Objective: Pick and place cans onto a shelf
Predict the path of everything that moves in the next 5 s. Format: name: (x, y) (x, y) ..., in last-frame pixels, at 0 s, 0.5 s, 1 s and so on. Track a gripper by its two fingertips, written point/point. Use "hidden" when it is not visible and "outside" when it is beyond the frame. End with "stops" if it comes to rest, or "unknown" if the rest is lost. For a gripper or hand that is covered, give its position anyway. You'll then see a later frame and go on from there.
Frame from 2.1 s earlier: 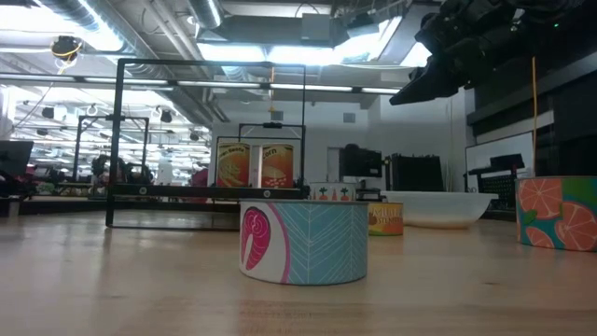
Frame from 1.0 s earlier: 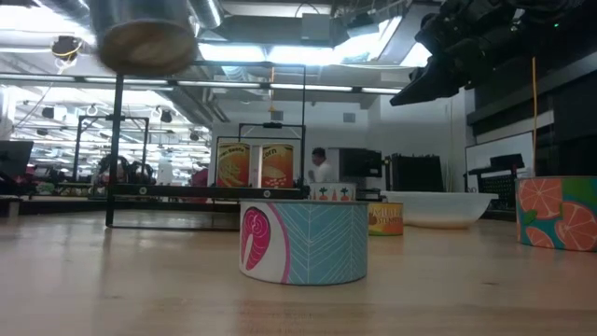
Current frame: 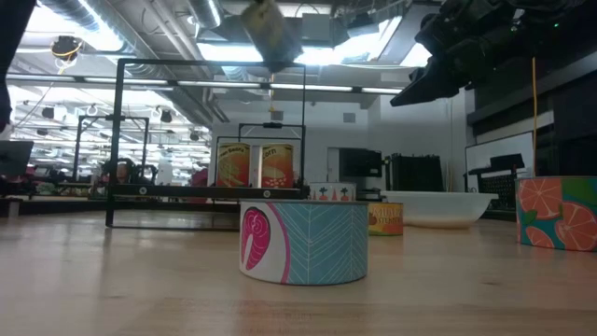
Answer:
yellow and blue peas can: (271, 35) (229, 116) (214, 152) (212, 161) (216, 161) stops
robot's left gripper: (260, 8)/(260, 8) (221, 99)/(221, 99) (213, 129)/(213, 129) (212, 136)/(212, 136) (217, 136)/(217, 136) (217, 137)/(217, 136) (218, 120)/(217, 118) (216, 47)/(215, 44) outside outside outside
robot's right gripper: (395, 103)/(391, 105) (396, 104)/(391, 106) (396, 104)/(391, 106) (395, 104)/(391, 106) (395, 104)/(391, 106) (395, 104)/(391, 106) (392, 86)/(387, 90) outside outside outside outside

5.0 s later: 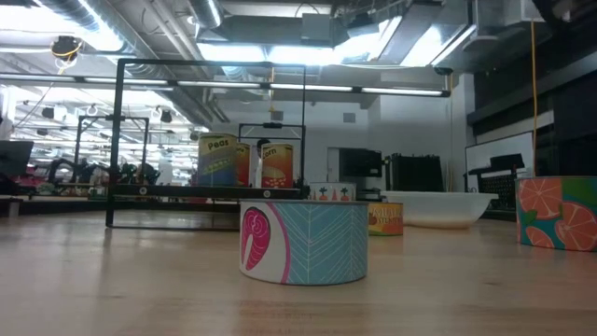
tall yellow carrots can: hidden hidden hidden hidden hidden (504, 70) (386, 33) (314, 43) (283, 108) (276, 148) (275, 155)
robot's right gripper: outside outside outside outside outside outside outside outside (285, 75)/(285, 75) (279, 121)/(279, 121) (279, 126)/(279, 126)

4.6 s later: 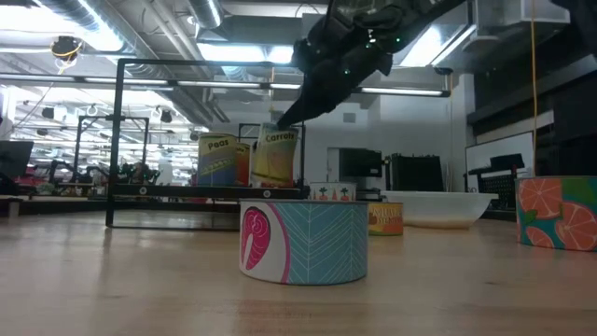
robot's left gripper: outside outside outside outside outside outside outside outside outside (170, 12)/(167, 9) (169, 64)/(166, 60)
robot's right gripper: (279, 125)/(279, 125) (279, 126)/(279, 126) (279, 126)/(279, 126) (279, 126)/(279, 126) (280, 126)/(280, 127) (280, 126)/(280, 127) (280, 126)/(280, 127) (280, 126)/(280, 127) (276, 111)/(275, 114) (277, 80)/(276, 83) (296, 105)/(290, 105)

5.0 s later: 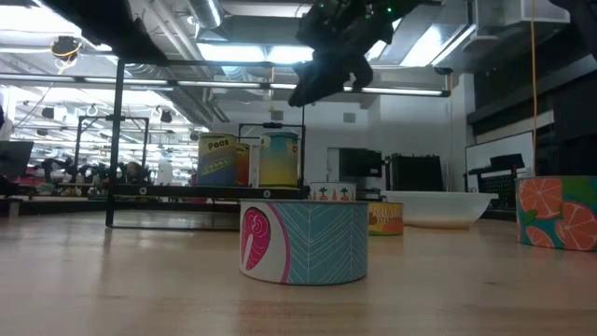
tall yellow carrots can: (278, 161) (278, 161) (278, 160) (271, 154) (262, 149) (272, 163) stops
robot's right gripper: (296, 105)/(290, 105) (294, 134)/(288, 133) (292, 136)/(290, 136) (275, 124)/(275, 124) (265, 119)/(265, 119) (268, 136)/(268, 136) (267, 135)/(267, 135) (268, 135)/(269, 135) (268, 135)/(269, 136) (267, 134)/(268, 135) (276, 99)/(277, 100)

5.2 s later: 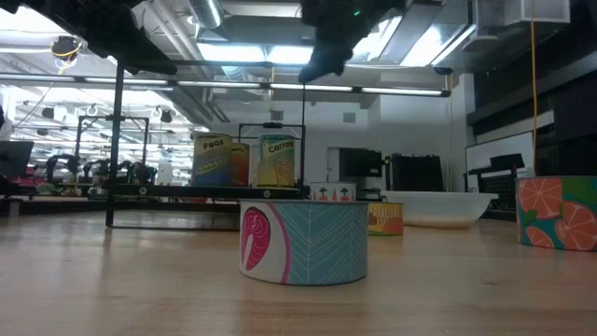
white and teal sliced carrots can: (332, 205) (332, 205) (332, 205) (332, 205) (332, 205) (332, 205) (333, 205) (336, 205) (335, 192) (315, 133) (255, 79)
robot's left gripper: (176, 69)/(173, 66) (176, 69)/(173, 66) (176, 69)/(173, 66) (176, 69)/(173, 66) (176, 69)/(173, 66) (176, 69)/(173, 66) (176, 69)/(173, 66) (176, 69)/(173, 66) (178, 65)/(177, 63) (148, 51)/(146, 47) (150, 84)/(147, 81)
robot's right gripper: (300, 80)/(300, 81) (340, 118)/(339, 120) (352, 154)/(350, 155) (345, 162)/(343, 163) (340, 153)/(333, 157) (357, 170)/(345, 170) (359, 190)/(345, 188) (355, 193)/(349, 192) (348, 188)/(346, 188) (324, 117)/(322, 117) (264, 63)/(264, 63)

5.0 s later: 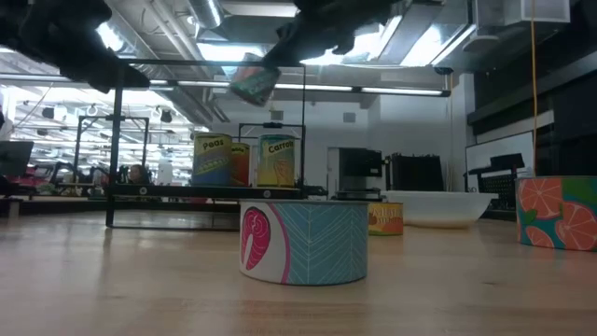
white and teal sliced carrots can: (255, 79) (237, 116) (219, 152) (215, 164) (219, 167) stops
robot's right gripper: (264, 63)/(264, 63) (233, 97)/(232, 97) (224, 140)/(223, 140) (223, 150)/(222, 150) (225, 151)/(222, 150) (223, 149)/(221, 148) (246, 116)/(243, 116) (251, 151)/(248, 150) (242, 157)/(240, 155) (273, 118)/(269, 119) (400, 66)/(392, 78)

